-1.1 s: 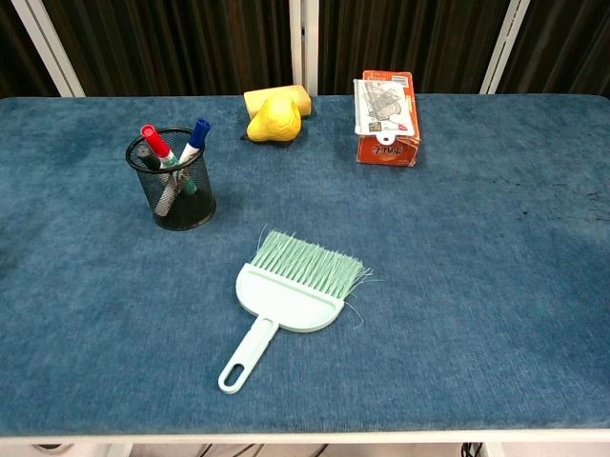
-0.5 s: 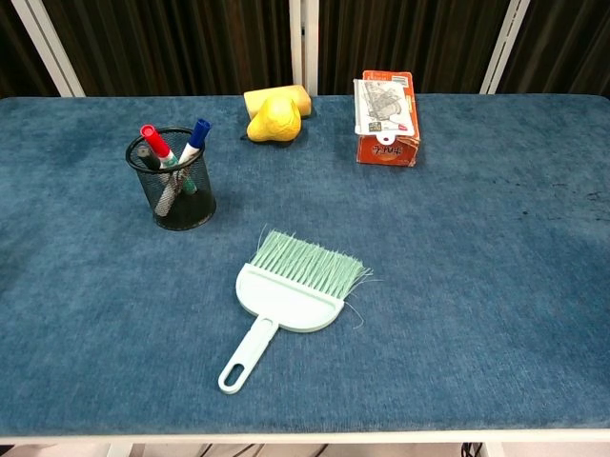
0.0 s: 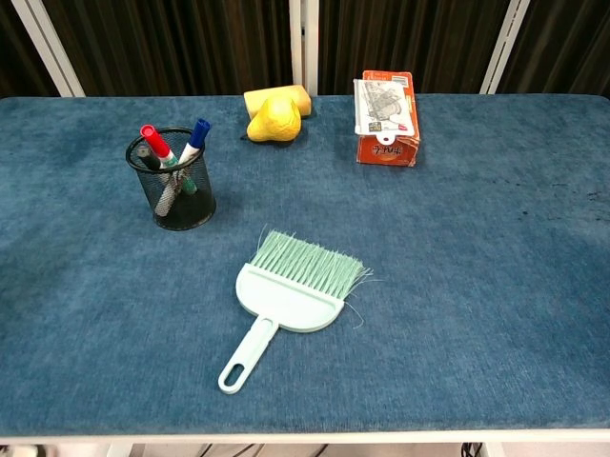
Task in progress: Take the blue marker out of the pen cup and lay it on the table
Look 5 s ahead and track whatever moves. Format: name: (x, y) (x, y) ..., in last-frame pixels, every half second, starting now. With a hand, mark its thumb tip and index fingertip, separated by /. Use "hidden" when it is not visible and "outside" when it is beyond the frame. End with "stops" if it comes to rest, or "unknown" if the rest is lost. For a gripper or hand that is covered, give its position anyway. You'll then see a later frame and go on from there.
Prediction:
blue-capped marker: (182, 167) (182, 167) (182, 167) (182, 167) (182, 167) (182, 167) (182, 167) (182, 167) (186, 155) (187, 127) (141, 61)
red-capped marker: (169, 159) (169, 159) (169, 159) (169, 159) (169, 159) (169, 159) (170, 159) (168, 159) (171, 149) (180, 146) (183, 144)
black-capped marker: (161, 171) (161, 171) (161, 171) (161, 171) (161, 171) (161, 171) (161, 171) (159, 171) (156, 147) (153, 157) (166, 167)
black five-fingered robot hand: outside (42, 115)/(79, 37) (162, 117)/(194, 50) (196, 128)/(218, 73) (193, 141)/(211, 102) (193, 148)/(205, 121) (201, 152)/(211, 130) (197, 152)/(206, 125) (200, 148)/(205, 119) (195, 118)/(200, 91) outside

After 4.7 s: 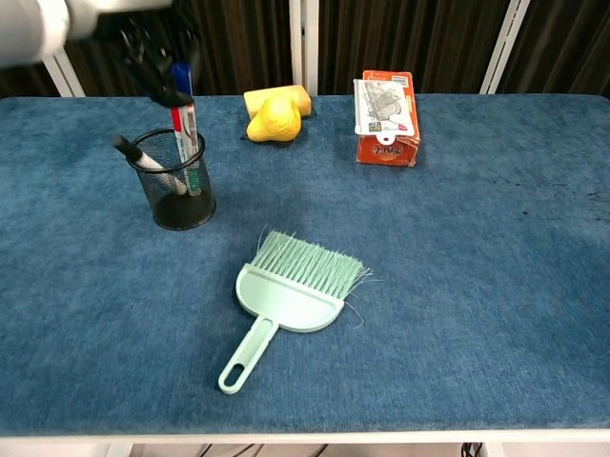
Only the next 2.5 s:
blue-capped marker: (186, 109) (111, 29) (89, 79) (81, 129) (99, 183) (115, 220)
black-capped marker: (150, 165) (177, 169) stops
black five-fingered robot hand: (191, 101)/(195, 74) outside outside (63, 117)/(77, 69) (52, 139)/(88, 49) outside

